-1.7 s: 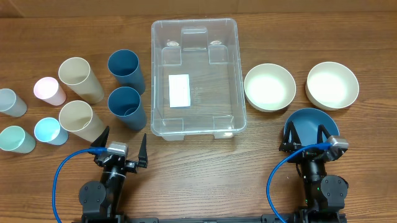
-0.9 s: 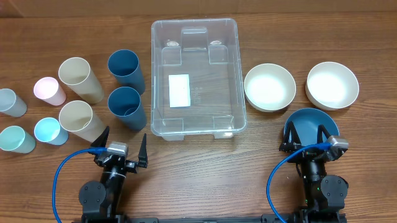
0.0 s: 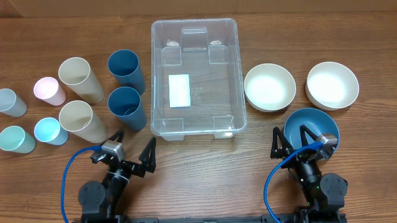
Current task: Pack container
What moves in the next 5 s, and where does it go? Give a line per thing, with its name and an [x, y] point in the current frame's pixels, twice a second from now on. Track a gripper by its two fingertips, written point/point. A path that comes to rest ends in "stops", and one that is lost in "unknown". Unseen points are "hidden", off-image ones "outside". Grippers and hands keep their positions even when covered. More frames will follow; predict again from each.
cream bowl: [332, 86] [332, 86] [332, 86] [332, 86] [272, 71] [212, 55] [189, 54] [189, 62] [189, 65] [190, 62] [190, 60]
robot's left gripper: [124, 130]/[153, 137] [77, 132]/[118, 131] [72, 99]/[113, 97] [73, 103]/[114, 100] stops
robot's right gripper: [275, 128]/[300, 127] [292, 107]/[321, 114] [352, 85]/[371, 110] [343, 91]/[354, 106] [358, 63]/[358, 63] [213, 58]/[213, 58] [209, 51]/[219, 52] [197, 85]/[199, 85] [188, 85]/[189, 85] [235, 52]/[250, 53] [288, 88]/[297, 95]

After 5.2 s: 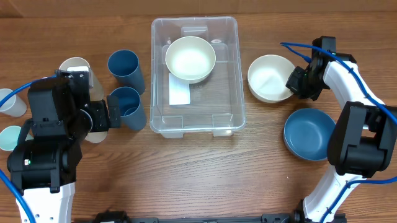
clear plastic bin: [197, 77] [197, 77] [197, 77] [197, 77] [196, 79] [195, 80] [195, 81] [195, 83] [195, 92] [199, 91] [215, 87]
cream bowl: [190, 60] [190, 60] [190, 61] [191, 61] [192, 62] [193, 64] [194, 65] [194, 67] [194, 74] [199, 73] [219, 70]
cream bowl: [272, 79] [211, 48] [192, 54] [191, 58] [192, 60] [193, 62] [194, 63] [194, 65] [194, 72] [199, 71] [219, 68]
robot's right gripper: [292, 91]/[292, 91] [237, 45]/[237, 45] [208, 48]/[220, 49] [226, 101]/[226, 101] [214, 128]/[214, 128] [176, 134]/[183, 130] [175, 135]/[183, 127] [184, 146]/[192, 138] [183, 157]/[191, 148] [199, 153]/[208, 145] [210, 147]/[222, 140]

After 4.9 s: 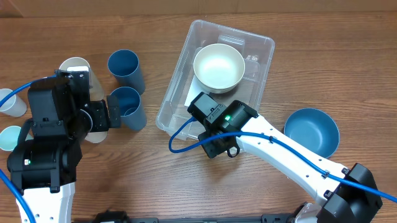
clear plastic bin: [215, 87] [215, 87] [213, 86] [210, 86] [212, 92] [214, 98] [207, 98] [202, 98] stops
cream bowl: [219, 70] [219, 70] [215, 69] [211, 69] [208, 75] [206, 80] [200, 81] [196, 81] stops
cream bowl: [219, 68] [219, 68] [215, 67] [211, 66] [208, 73] [206, 78] [200, 79] [196, 79] stops
robot's right gripper: [211, 147]/[223, 141] [220, 93]/[244, 92] [266, 60]/[279, 69] [258, 57]/[262, 60] [255, 60]/[257, 61] [253, 63]/[254, 63] [238, 62]/[249, 66] [259, 56]/[276, 62] [336, 121]/[354, 146] [322, 153]/[328, 164] [317, 160]/[317, 160]

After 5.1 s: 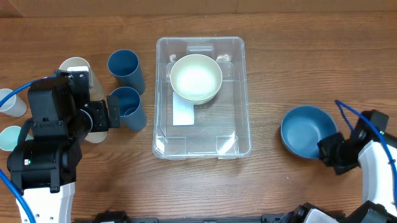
blue bowl: [309, 132] [261, 75] [212, 63] [195, 77] stops
robot's left gripper: [74, 103]/[114, 100] [74, 103]/[114, 100] [74, 103]/[114, 100] [74, 103]/[114, 100] [74, 103]/[114, 100] [74, 103]/[114, 100] [74, 103]/[114, 100] [74, 103]/[114, 100] [79, 105]/[114, 92] outside/[17, 86] outside
robot's right gripper: [320, 156]/[320, 156] [283, 86]/[283, 86] [237, 66]/[237, 66] [215, 66]/[229, 67] [271, 49]/[296, 58] [354, 60]/[379, 89] stops

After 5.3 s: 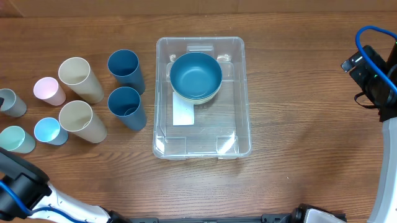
cream bowl: [196, 81] [196, 81] [196, 81] [196, 81] [196, 81] [201, 82] [206, 83] [205, 79] [203, 74] stops
cream bowl: [196, 79] [196, 79] [196, 79] [196, 79] [196, 79] [201, 80] [206, 81] [205, 77] [203, 72] stops
blue bowl: [196, 76] [196, 76] [196, 76] [196, 76] [196, 76] [201, 77] [206, 78] [206, 74] [204, 70] stops
small grey cup: [11, 103] [11, 103] [66, 95] [135, 85] [204, 74] [224, 81] [231, 92] [229, 98] [225, 102] stops
robot's left gripper: outside outside/[5, 106] outside [32, 10]/[32, 10] [201, 55]/[201, 55] [220, 82]/[220, 82] [215, 76]/[215, 76] [222, 104]/[222, 105] [213, 99]/[214, 99] [188, 76]/[214, 82] outside/[16, 86]

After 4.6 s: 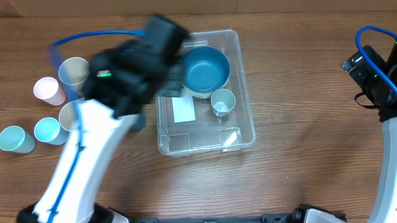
small pink cup: [50, 91] [50, 91] [49, 91] [77, 68] [166, 52] [191, 72] [215, 92] [225, 100] stops
small mint green cup: [17, 139] [17, 139] [17, 139] hidden [17, 139] [17, 139] [17, 139] [17, 139] [17, 139] [11, 120] [1, 89]
robot's left gripper: [148, 76]/[177, 78] outside/[9, 85] [30, 105]/[43, 93] [28, 91]/[28, 91] [159, 51]/[159, 51] [223, 88]/[223, 88] [207, 86]/[214, 89] outside/[13, 67] outside [9, 154]/[14, 146] outside

